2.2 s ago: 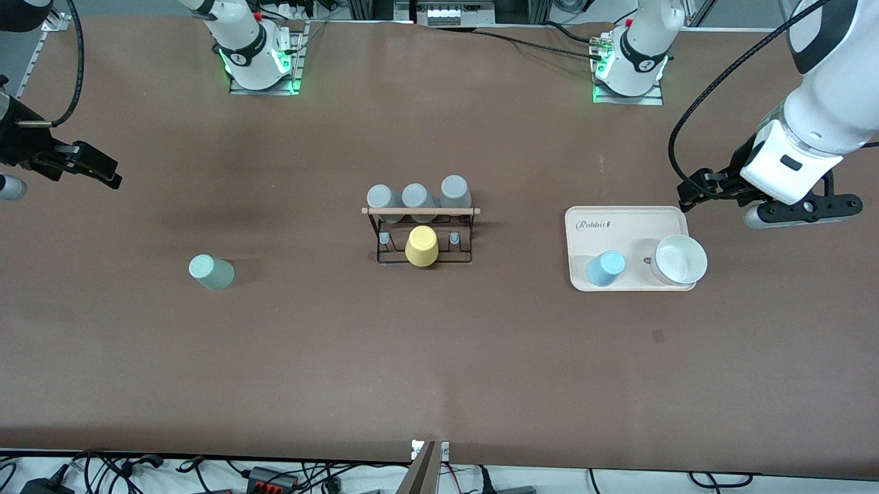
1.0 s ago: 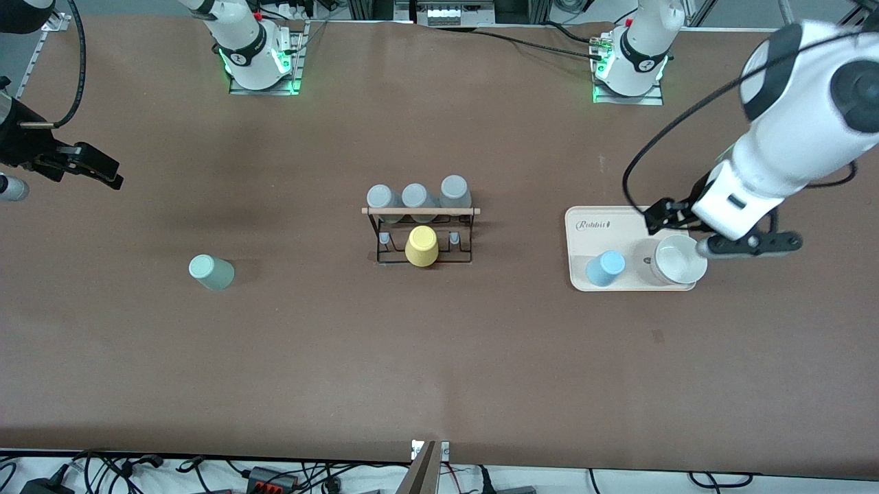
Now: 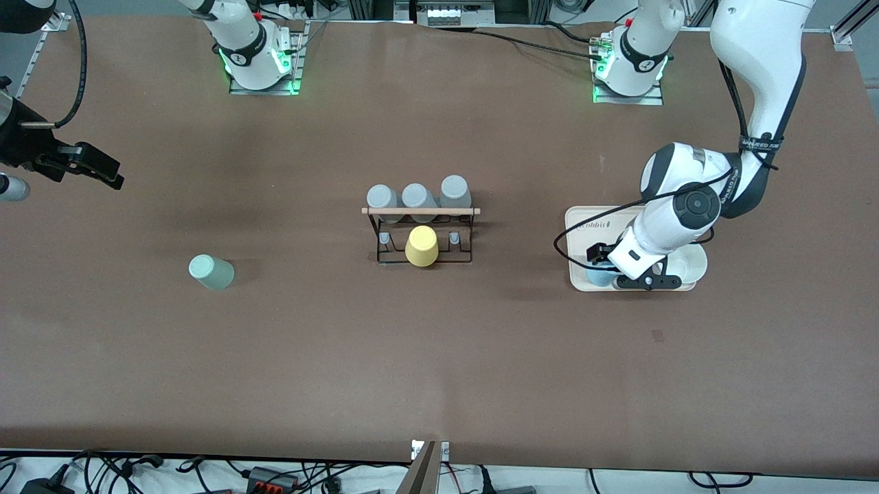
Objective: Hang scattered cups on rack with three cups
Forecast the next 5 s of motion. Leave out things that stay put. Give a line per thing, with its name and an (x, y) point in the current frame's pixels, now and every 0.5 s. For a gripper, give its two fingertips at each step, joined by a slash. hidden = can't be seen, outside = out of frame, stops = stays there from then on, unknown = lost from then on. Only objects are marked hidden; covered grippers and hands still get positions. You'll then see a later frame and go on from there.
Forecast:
light blue cup: (604, 269) (597, 272) (589, 275) (543, 264) (489, 250) (457, 243) stops
pale green cup: (211, 272) (211, 272) (211, 272) (211, 272) (211, 272) (211, 272) (211, 272) (212, 273) (218, 279) (281, 263) (336, 251)
robot's left gripper: (595, 262)/(633, 262) (596, 266)/(626, 266) (588, 270)/(614, 271) (529, 255)/(559, 255) (462, 239)/(491, 236) (446, 226)/(475, 224) (447, 229)/(475, 228) (443, 235)/(483, 232) (540, 270)/(584, 258) (624, 247)/(674, 238) (694, 224)/(746, 216)
robot's right gripper: (64, 177)/(118, 184) (64, 177)/(118, 185) (64, 177)/(118, 185) (102, 202)/(151, 209) (136, 240)/(180, 243) (167, 268)/(206, 266) (178, 268)/(216, 266) (189, 268)/(216, 266) (195, 275)/(221, 272) (248, 254)/(277, 254) (323, 229)/(353, 233)

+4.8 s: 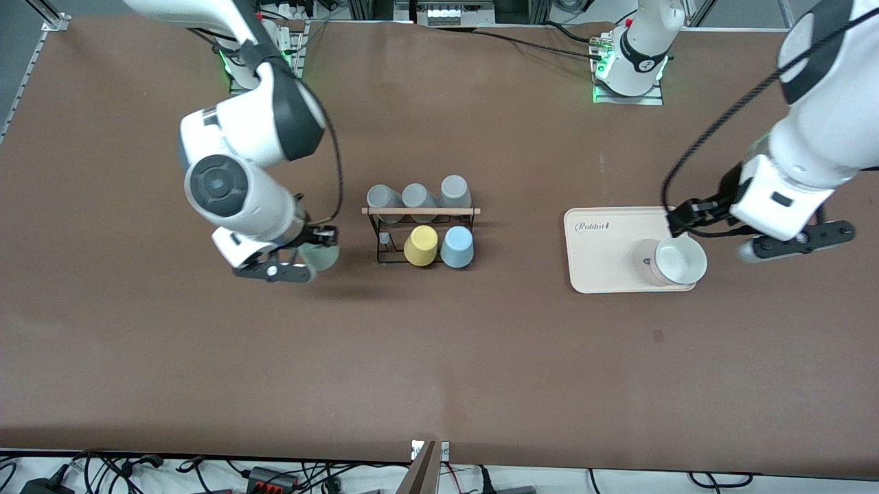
pale green cup: (317, 254) (362, 246) (381, 245) stops
robot's left gripper: (673, 232)/(725, 221) (692, 200)/(746, 195) stops
robot's right gripper: (296, 239)/(325, 242) (345, 226)/(374, 232) (364, 230)/(392, 236) (368, 235)/(395, 241) (360, 239)/(400, 245) (259, 255)/(308, 259) (102, 245)/(157, 250) (33, 203)/(94, 210) (54, 187)/(111, 192) stops

